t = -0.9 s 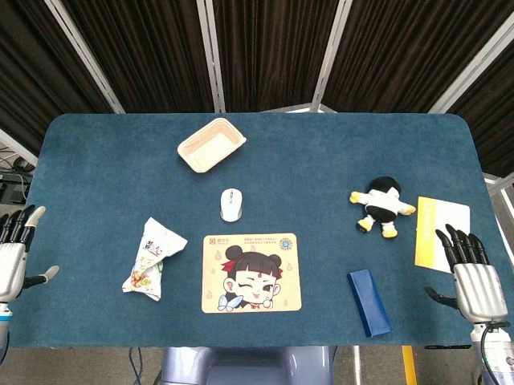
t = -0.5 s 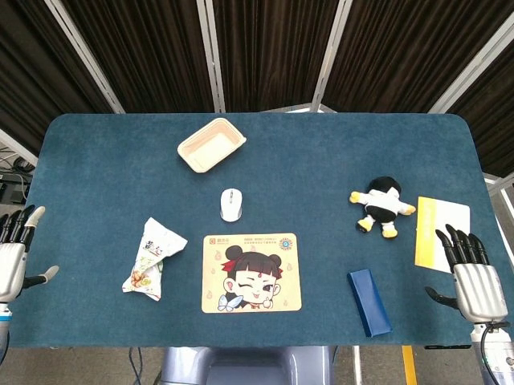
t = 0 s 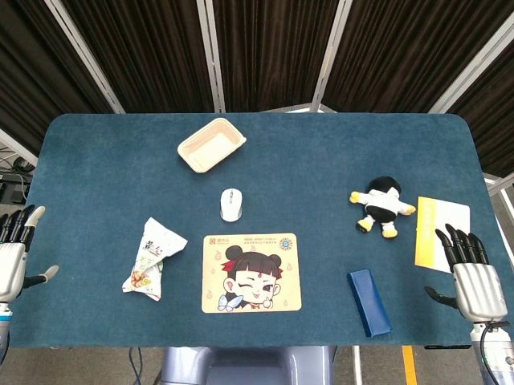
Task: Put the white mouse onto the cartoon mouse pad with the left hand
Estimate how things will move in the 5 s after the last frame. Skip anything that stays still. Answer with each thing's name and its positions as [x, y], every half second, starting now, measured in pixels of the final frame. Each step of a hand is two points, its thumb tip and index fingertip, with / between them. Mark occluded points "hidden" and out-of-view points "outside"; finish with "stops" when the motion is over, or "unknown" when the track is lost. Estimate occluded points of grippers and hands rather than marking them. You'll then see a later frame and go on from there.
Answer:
white computer mouse: [231, 205] [231, 205] [231, 205] [231, 205] [231, 205] [231, 205] [231, 205] [231, 205] [234, 211] [253, 226] [265, 248]
left robot hand: [57, 267]/[43, 208] [63, 267]/[54, 206] [100, 217]/[116, 161] [162, 201]/[187, 167] [209, 198]/[232, 179] [225, 201]/[251, 188] [227, 203]/[254, 191] [224, 205]/[250, 196] [227, 210]/[253, 202] [247, 228]/[276, 221] [258, 250]/[289, 243]

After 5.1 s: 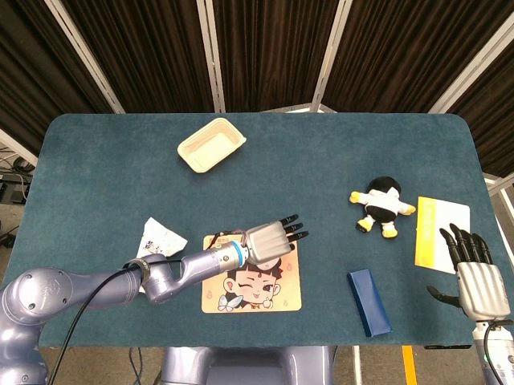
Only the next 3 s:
white computer mouse: [267, 253] [256, 267] [251, 264] [251, 261] stops
left robot hand: [260, 255]/[291, 248] [247, 267]/[277, 260] [243, 265]/[273, 255] [245, 257]/[274, 242] [228, 231]/[257, 208] [156, 217]/[179, 176] [93, 234]/[106, 176]

